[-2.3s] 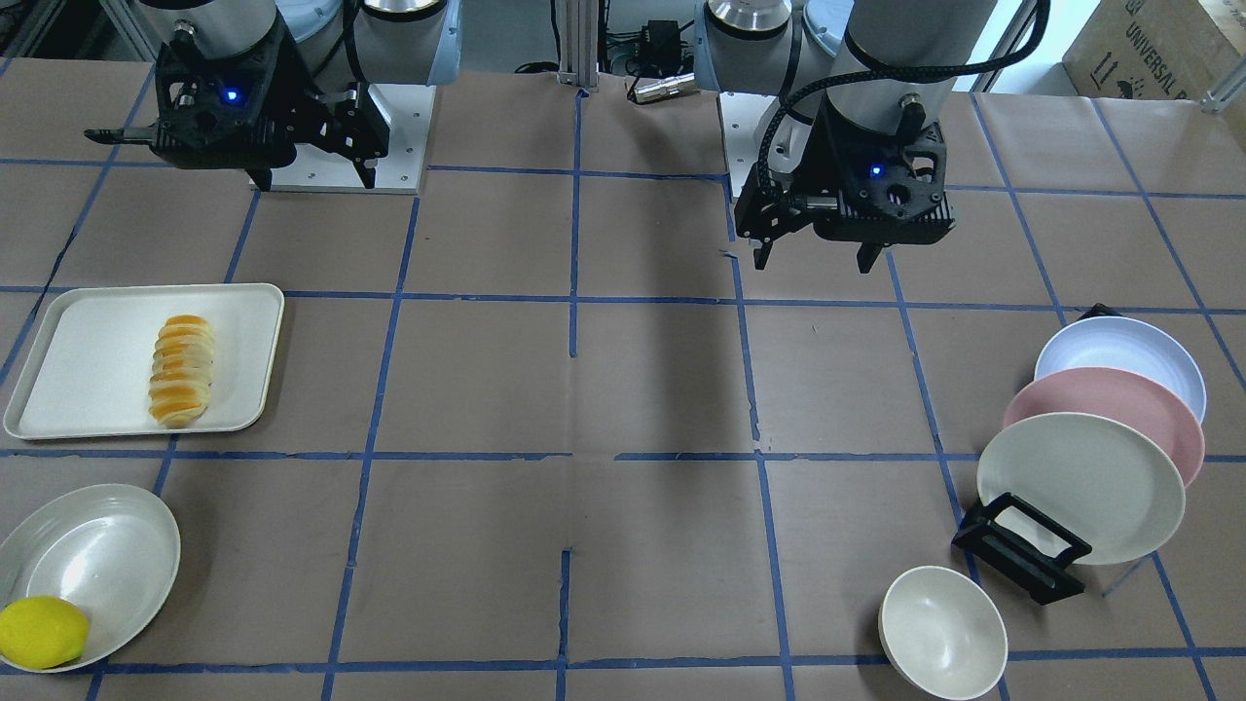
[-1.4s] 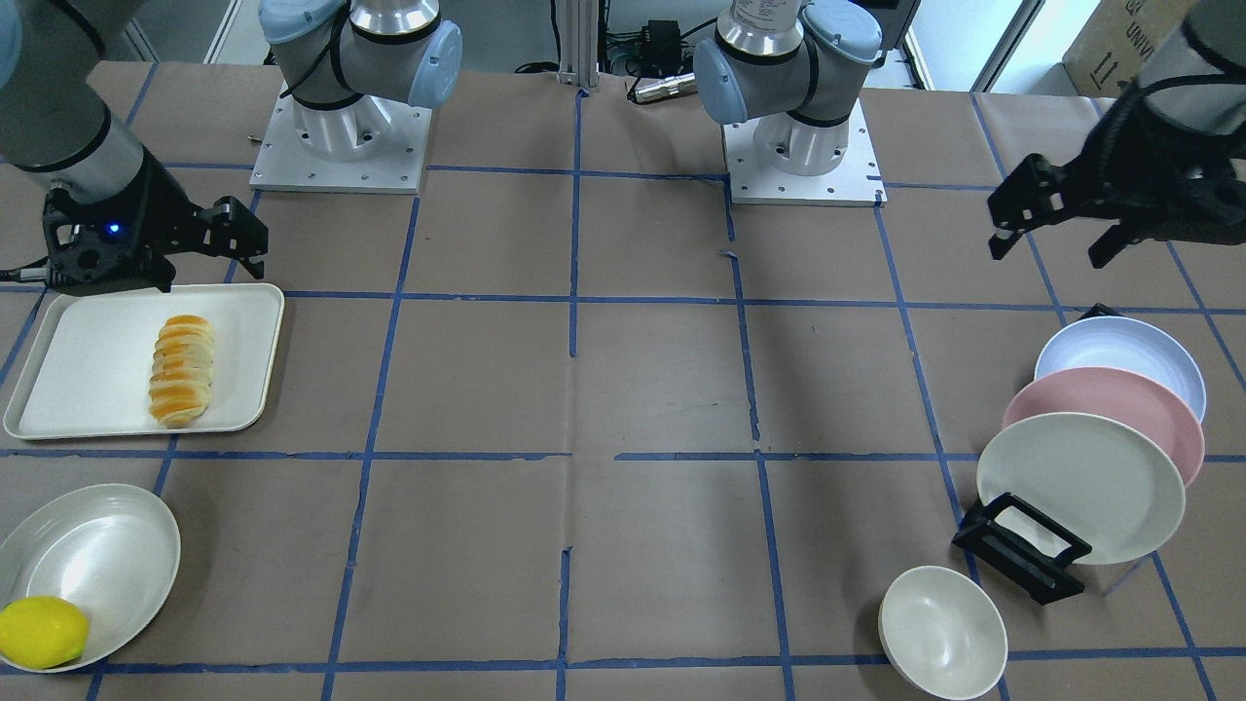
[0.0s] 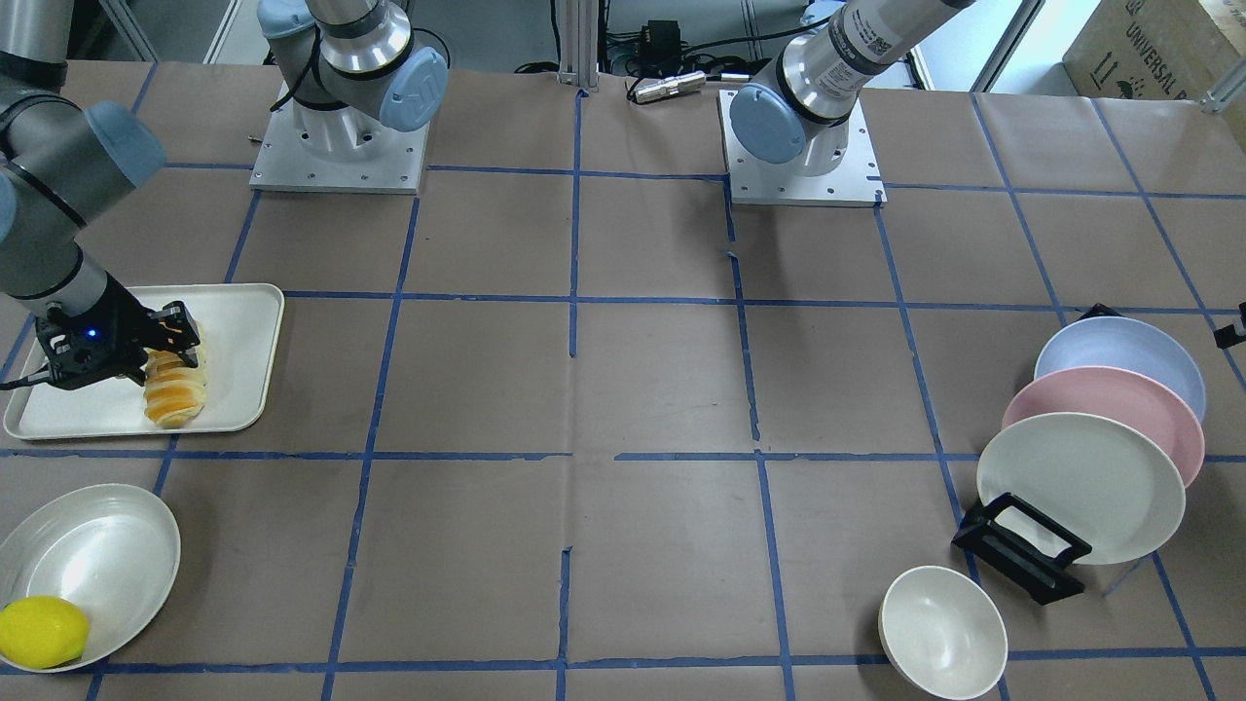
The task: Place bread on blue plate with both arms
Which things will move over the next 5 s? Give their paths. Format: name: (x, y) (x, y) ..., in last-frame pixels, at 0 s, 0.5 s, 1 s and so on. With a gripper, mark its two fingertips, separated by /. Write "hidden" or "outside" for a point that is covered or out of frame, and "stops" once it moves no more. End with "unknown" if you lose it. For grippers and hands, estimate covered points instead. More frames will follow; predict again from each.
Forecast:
striped bread loaf: (177, 372) (165, 352) (193, 275) (226, 192) (244, 145) (246, 142) (249, 139) stops
light blue plate: (1119, 376) (1119, 376) (1118, 376) (1116, 376) (1123, 358) (1140, 320) (1158, 281) (1109, 265) (994, 279) (804, 328) (668, 381)
robot's left gripper: outside/(1219, 343) outside/(1205, 380) (1227, 409)/(1179, 391) (1199, 415)/(1163, 399) (1185, 409)/(1171, 402) (1201, 392)/(1199, 391) (1244, 325)/(1241, 324) (1244, 266)/(1241, 265) (1081, 321)/(1078, 320) (862, 370)/(859, 368) (736, 434)/(733, 432)
robot's right gripper: (196, 357)/(136, 377) (168, 350)/(150, 354) (171, 300)/(163, 301) (224, 192)/(217, 192) (249, 138)/(241, 138) (251, 137)/(243, 137) stops

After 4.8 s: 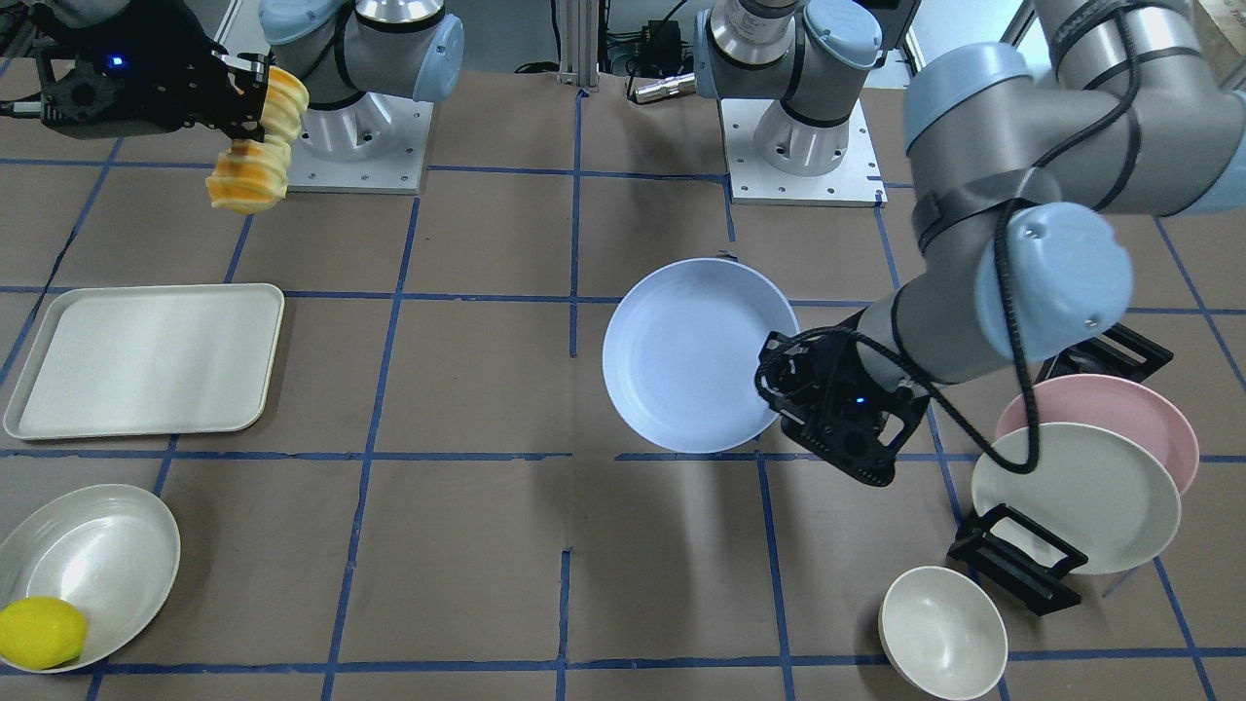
striped bread loaf: (257, 142) (257, 142) (256, 143) (255, 144) (322, 187) (390, 235) (464, 331) (538, 428) (561, 473) stops
light blue plate: (701, 354) (629, 413) (604, 446) (582, 475) stops
robot's left gripper: (782, 403)/(780, 402) (703, 459)/(700, 458) (647, 487)/(645, 486) (692, 500)/(645, 479) (806, 422)/(721, 394) (847, 339)/(755, 312) (858, 329)/(763, 304) (857, 329)/(763, 304) (858, 330)/(764, 305) (863, 332)/(767, 308) (883, 303)/(786, 288)
robot's right gripper: (260, 140)/(253, 140) (259, 140)/(252, 141) (259, 140)/(251, 141) (258, 142)/(251, 142) (271, 149)/(264, 149) (402, 230)/(395, 230) (510, 354)/(503, 354) (558, 437)/(551, 437) (567, 463)/(559, 464) (581, 466)/(522, 473) (480, 412)/(395, 423)

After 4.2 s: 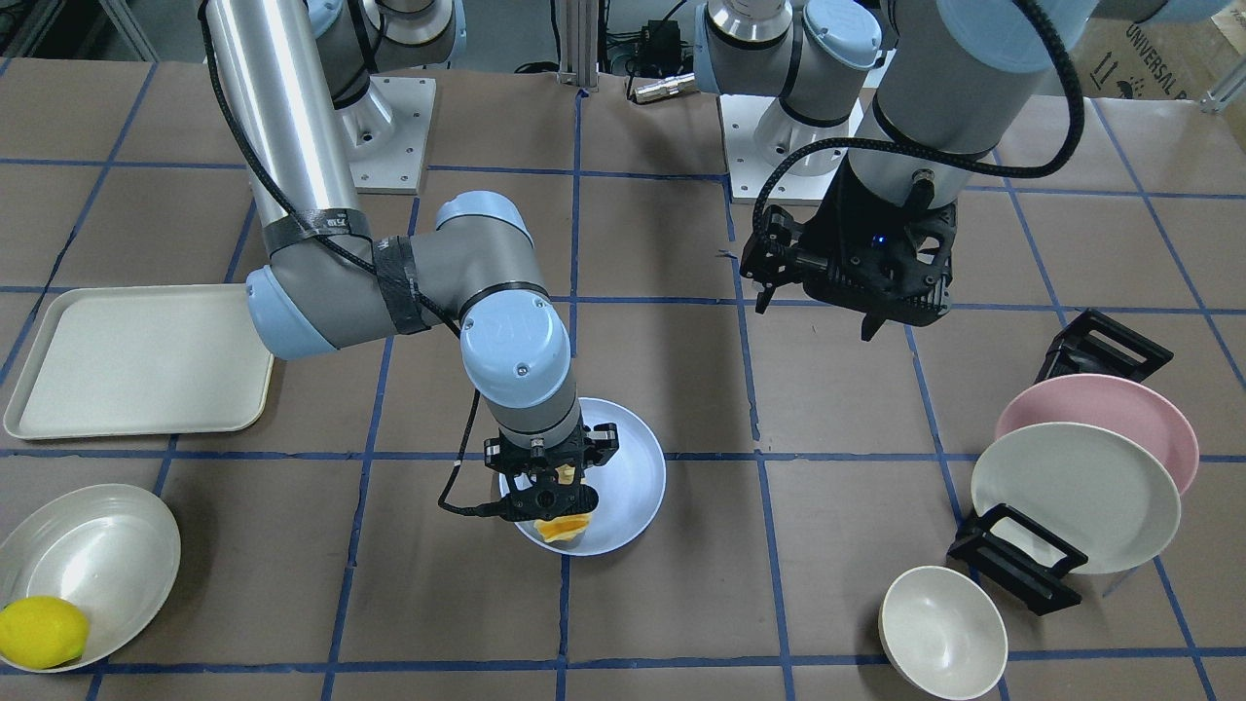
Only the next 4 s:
robot's left gripper: (860, 332)/(765, 307) (868, 325)/(772, 306) (895, 288)/(797, 273) (908, 279)/(809, 267) (906, 281)/(808, 269) (905, 289)/(807, 277) (901, 295)/(803, 283) (906, 289)/(807, 278) (908, 273)/(810, 265)
robot's right gripper: (575, 467)/(546, 470) (556, 453)/(478, 463) (402, 338)/(311, 349) (295, 201)/(198, 213) (298, 173)/(204, 184) stops

